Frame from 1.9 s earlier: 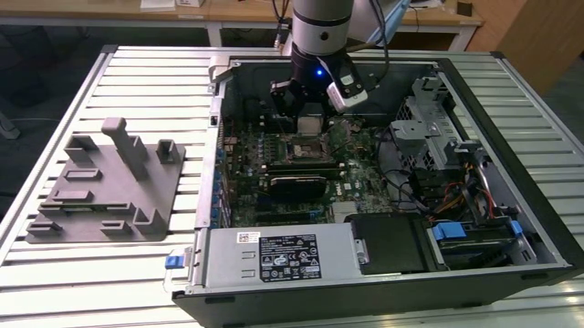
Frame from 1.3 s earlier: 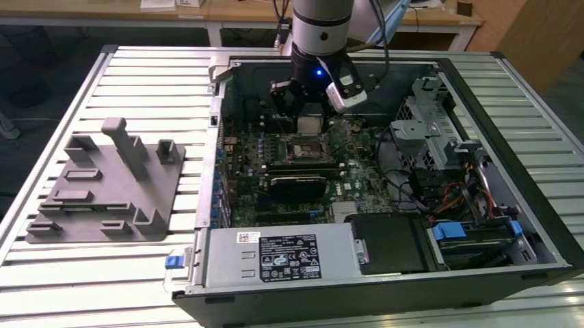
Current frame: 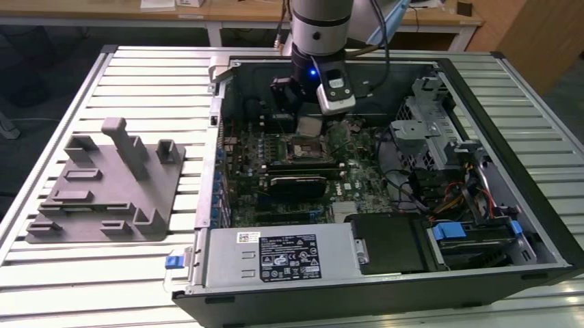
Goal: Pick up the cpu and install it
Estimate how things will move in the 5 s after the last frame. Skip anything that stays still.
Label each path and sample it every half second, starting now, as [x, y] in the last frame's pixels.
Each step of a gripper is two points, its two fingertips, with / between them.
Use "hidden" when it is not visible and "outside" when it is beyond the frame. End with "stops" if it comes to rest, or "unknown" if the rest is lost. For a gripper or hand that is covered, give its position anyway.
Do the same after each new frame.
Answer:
gripper: [321, 132]/[297, 127] [321, 133]/[298, 127] [321, 134]/[299, 127] [321, 135]/[299, 126] [320, 136]/[300, 126] [320, 137]/[301, 126] [319, 138]/[302, 126] [319, 139]/[302, 126] stops

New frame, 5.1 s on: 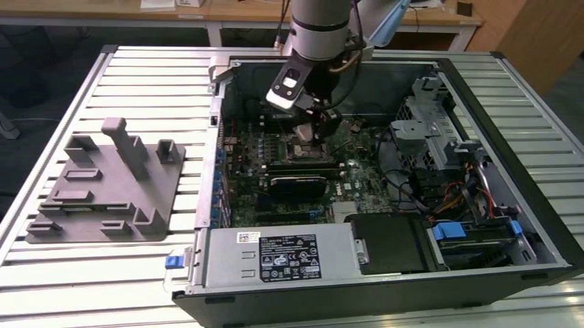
gripper: [316, 143]/[305, 127] [314, 144]/[306, 128] [313, 146]/[307, 129] [312, 147]/[308, 130] [311, 149]/[308, 132] [311, 150]/[308, 133] stops

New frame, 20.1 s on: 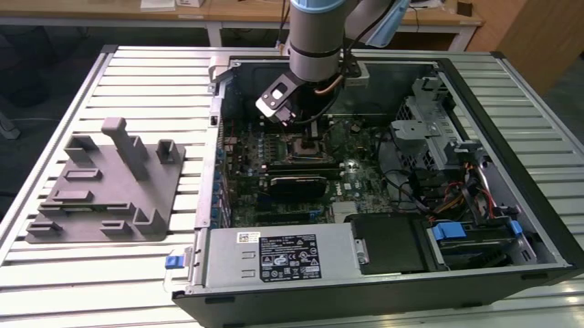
gripper: [307, 146]/[307, 146] [307, 146]/[307, 146] [307, 146]/[307, 146] [307, 146]/[307, 146] [307, 146]/[307, 145] [307, 144]/[307, 144] [307, 141]/[307, 141] [308, 138]/[308, 138] [308, 135]/[308, 135] stops

